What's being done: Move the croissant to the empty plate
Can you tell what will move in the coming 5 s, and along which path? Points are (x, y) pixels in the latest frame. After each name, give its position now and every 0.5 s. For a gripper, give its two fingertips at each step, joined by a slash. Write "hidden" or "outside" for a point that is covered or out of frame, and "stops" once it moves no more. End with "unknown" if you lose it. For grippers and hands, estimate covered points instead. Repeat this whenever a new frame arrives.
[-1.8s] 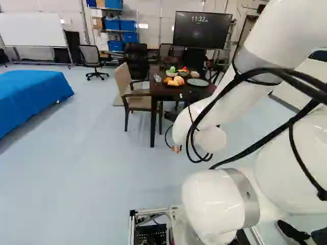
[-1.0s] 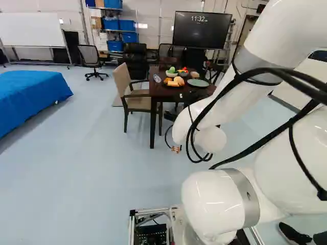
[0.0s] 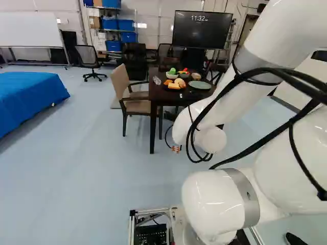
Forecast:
golden brown croissant: (169, 83) (169, 84) (169, 85) (169, 87) (169, 88) (169, 90) (170, 92) (170, 94) (170, 96) (170, 97) (170, 99)

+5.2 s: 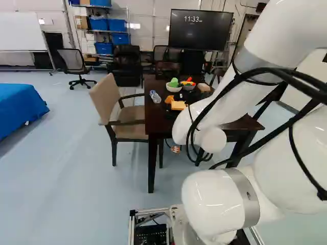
robot's right gripper: (169, 112)/(191, 112) (169, 112)/(191, 112) (169, 112)/(191, 112) (169, 112)/(191, 112) (169, 110)/(191, 110) (167, 100)/(189, 100) (166, 94)/(187, 95) (167, 92)/(187, 95) (166, 92)/(185, 96) (165, 92)/(183, 98) (163, 92)/(180, 99)

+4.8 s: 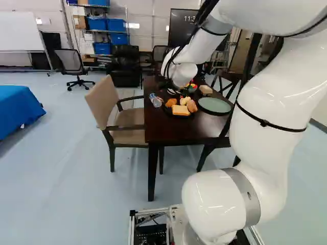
robot's right gripper: (163, 91)/(181, 97) (163, 94)/(180, 101) (166, 95)/(182, 102) (166, 94)/(183, 101) (165, 94)/(181, 100) (165, 94)/(181, 100) (165, 97)/(181, 103) (165, 97)/(181, 103) (166, 98)/(179, 103) (168, 100)/(176, 103) (168, 100)/(176, 103)

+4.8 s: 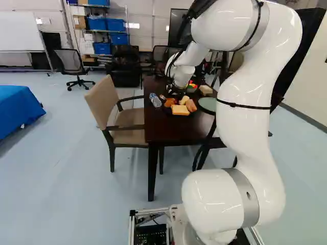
golden brown croissant: (170, 103) (170, 102) (170, 102) (170, 100) (171, 96) (176, 91) (183, 88) (191, 85) (199, 84) (207, 85) (214, 86)
robot's right gripper: (168, 100)/(176, 103) (169, 100)/(175, 103) (169, 100)/(175, 102) (170, 98)/(175, 100) (170, 94)/(175, 96) (174, 89)/(179, 91) (182, 86)/(188, 88) (191, 82)/(197, 85) (200, 81)/(205, 84) (207, 82)/(212, 85) (213, 82)/(218, 85)

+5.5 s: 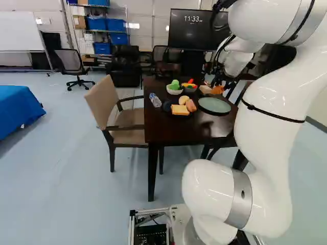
golden brown croissant: (217, 90) (216, 95) (215, 99) (214, 102) (213, 105) stops
robot's right gripper: (217, 87)/(222, 90) (216, 92)/(221, 95) (215, 96)/(220, 99) (213, 100)/(218, 103) (211, 100)/(220, 105) (209, 95)/(225, 105) (210, 91)/(226, 100) (214, 88)/(231, 99) (217, 90)/(234, 101) (214, 93)/(232, 104) (208, 94)/(227, 105)

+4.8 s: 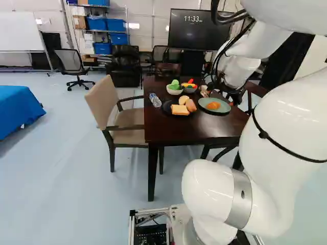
robot's right gripper: (210, 93)/(229, 105) (204, 94)/(223, 105) (196, 94)/(215, 105) (188, 94)/(207, 104) (179, 93)/(199, 103) (176, 93)/(195, 102) (176, 95)/(196, 103) (176, 98)/(197, 105) (175, 103)/(196, 107) (173, 107)/(195, 109) (171, 110)/(193, 111)

